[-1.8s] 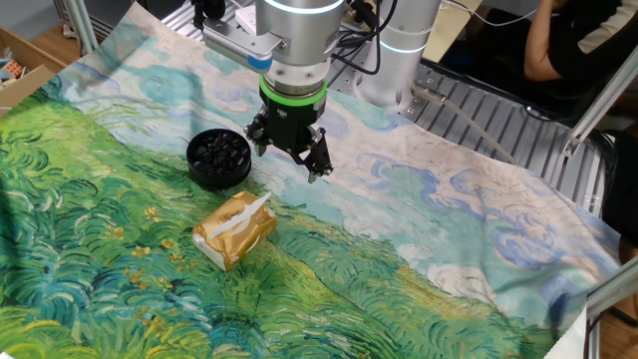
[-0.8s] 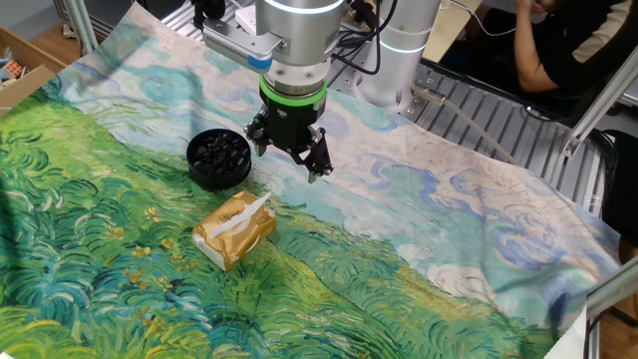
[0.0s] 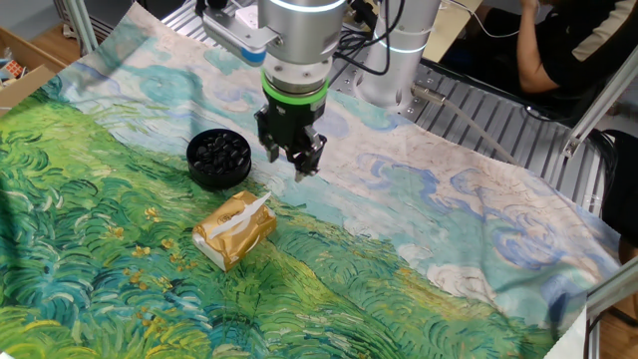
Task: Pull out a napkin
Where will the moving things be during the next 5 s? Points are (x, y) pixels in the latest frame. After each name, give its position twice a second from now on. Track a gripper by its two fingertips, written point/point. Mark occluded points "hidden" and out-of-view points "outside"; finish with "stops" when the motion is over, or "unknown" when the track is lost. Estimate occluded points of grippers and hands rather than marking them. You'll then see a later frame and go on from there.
gripper: (299, 176)/(275, 158) (289, 169)/(285, 166) (287, 167)/(287, 167) (277, 171)/(277, 171) (268, 173)/(268, 173) (252, 179)/(252, 179) (249, 183)/(249, 183) (243, 189)/(243, 189) (244, 191)/(244, 191) (244, 191)/(244, 191) (253, 200)/(240, 183)

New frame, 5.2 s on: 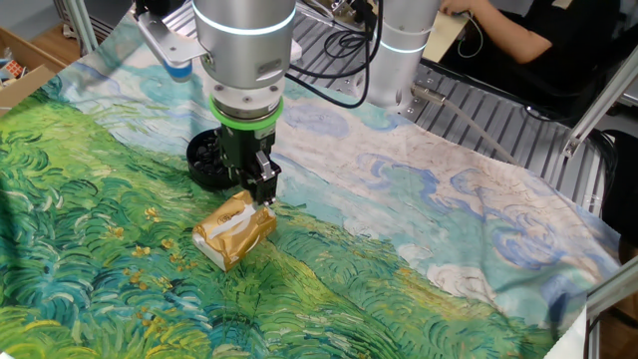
gripper: (257, 203)/(239, 179) (259, 212)/(240, 186) (258, 223)/(240, 196) (257, 222)/(240, 195) (243, 212)/(225, 188) (248, 223)/(230, 198) (249, 226)/(231, 202) (249, 229)/(233, 204) stops

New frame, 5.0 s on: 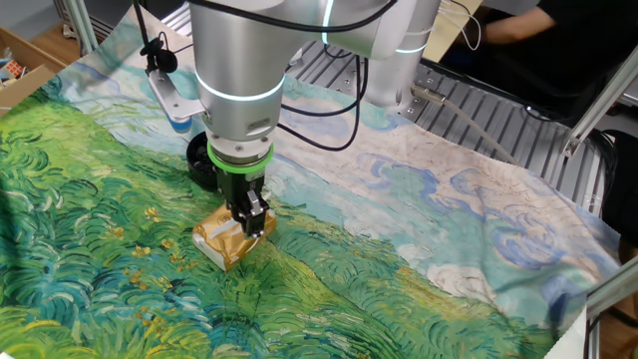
white paper napkin: (238, 218) (238, 218) (238, 218) (237, 215) (233, 208) (230, 201) (241, 183) (259, 182) (265, 181) (273, 179) (285, 179)
gripper: (249, 234)/(234, 209) (249, 234)/(233, 210) (245, 228)/(238, 218) (240, 222)/(240, 222) (234, 210)/(234, 210) (232, 178)/(232, 178) (241, 158)/(241, 158) (256, 152)/(256, 152) (260, 151)/(260, 151) (270, 152)/(270, 152) (284, 151)/(284, 151)

